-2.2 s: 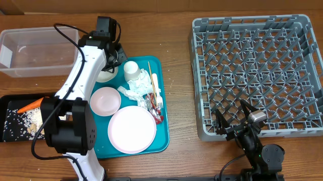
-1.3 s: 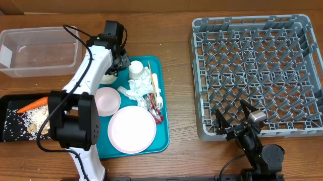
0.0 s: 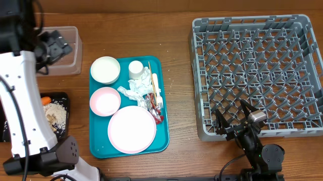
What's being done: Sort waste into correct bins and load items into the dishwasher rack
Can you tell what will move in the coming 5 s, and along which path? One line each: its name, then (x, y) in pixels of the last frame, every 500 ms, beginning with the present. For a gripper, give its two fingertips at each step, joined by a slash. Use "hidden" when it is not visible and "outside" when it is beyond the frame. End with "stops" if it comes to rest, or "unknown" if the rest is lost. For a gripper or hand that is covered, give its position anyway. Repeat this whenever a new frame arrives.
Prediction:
robot's left gripper: (38, 71)/(65, 51) (26, 93)/(47, 69) (29, 90)/(49, 67) (16, 90)/(32, 64) (12, 93)/(29, 67) (17, 100)/(34, 75) (27, 101)/(43, 77) (32, 99)/(47, 75) stops
robot's right gripper: (217, 110)/(241, 100) (213, 121)/(233, 101) (216, 130)/(236, 104) (217, 84)/(242, 60) (157, 76)/(177, 54) (142, 98)/(160, 78) (140, 99)/(158, 79) (133, 113)/(146, 93) (148, 122)/(162, 118) (149, 132)/(166, 129) (149, 128)/(164, 127)

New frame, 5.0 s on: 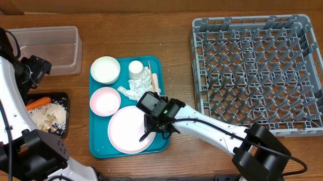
robot's right gripper: (149, 128)/(164, 127) (146, 128)/(166, 126) (147, 129)/(166, 127) (145, 133)/(167, 131) (145, 134)/(165, 137) (144, 135)/(163, 138) (146, 130)/(162, 134) (147, 132)/(161, 135) (155, 135)/(159, 136) (161, 132)/(161, 132) (154, 132)/(163, 133)

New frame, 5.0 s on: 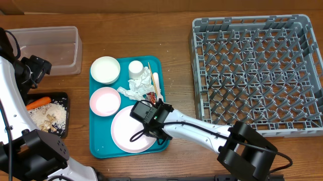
large pink plate: (134, 129) (134, 127) (133, 123) (195, 73) (280, 16) (277, 15) (264, 21) (251, 27) (251, 34) (251, 41) (251, 48)
robot's right gripper: (154, 132)/(163, 133) (159, 135)/(159, 135) (157, 131)/(157, 131) (210, 74)/(210, 74) (312, 38)/(313, 38) (284, 31)/(285, 31) (277, 33)/(278, 33) (277, 33)/(277, 33) (274, 35)/(275, 35) (260, 36)/(267, 37) (204, 34)/(228, 31)

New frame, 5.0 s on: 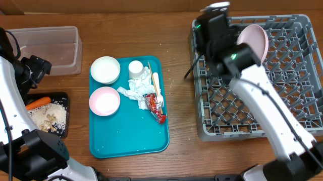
small pink bowl: (104, 102) (104, 102) (104, 102) (104, 102) (104, 102) (104, 102) (113, 100) (121, 98) (195, 62) (253, 68) hidden
robot's right gripper: (204, 34)/(228, 31) (136, 86)/(157, 74) (123, 85)/(145, 79) (107, 107)/(127, 104) (111, 108)/(127, 107) (114, 106)/(126, 106) (122, 112)/(126, 112) (133, 101)/(133, 101) (221, 58)/(222, 58) (279, 72)/(280, 72) (283, 75)/(283, 76)

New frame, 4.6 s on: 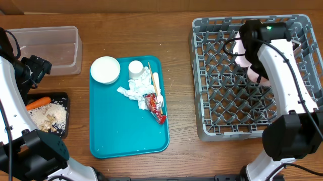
small pink bowl: (262, 71) hidden hidden hidden hidden hidden (305, 63) (301, 65) (296, 68) (291, 70) (288, 71)
robot's right gripper: (281, 78)/(281, 78) (287, 74)/(287, 75) outside outside outside (318, 79)/(319, 79) (315, 69)/(317, 69) (321, 75)/outside (295, 70)/(308, 70) (279, 68)/(303, 79) (318, 63)/(320, 66)

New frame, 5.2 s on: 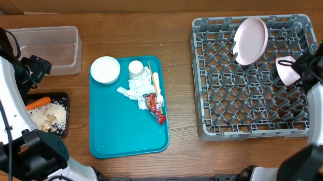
robot's left gripper: (34, 99)/(48, 74) (34, 99)/(48, 74) (34, 99)/(48, 74) (34, 99)/(48, 74) (34, 99)/(48, 74) (34, 99)/(48, 74) (34, 99)/(48, 74) (34, 99)/(48, 74) (34, 99)/(48, 74) (34, 99)/(48, 74) (48, 101)/(61, 75)
robot's right gripper: (307, 67)/(308, 67) (294, 69)/(295, 70) (282, 70)/(282, 70) (311, 58)/(314, 60) (299, 68)/(300, 69) (289, 70)/(290, 70) (288, 56)/(296, 65) (254, 58)/(264, 74) (203, 71)/(225, 78) (197, 68)/(220, 75) (197, 68)/(220, 75)

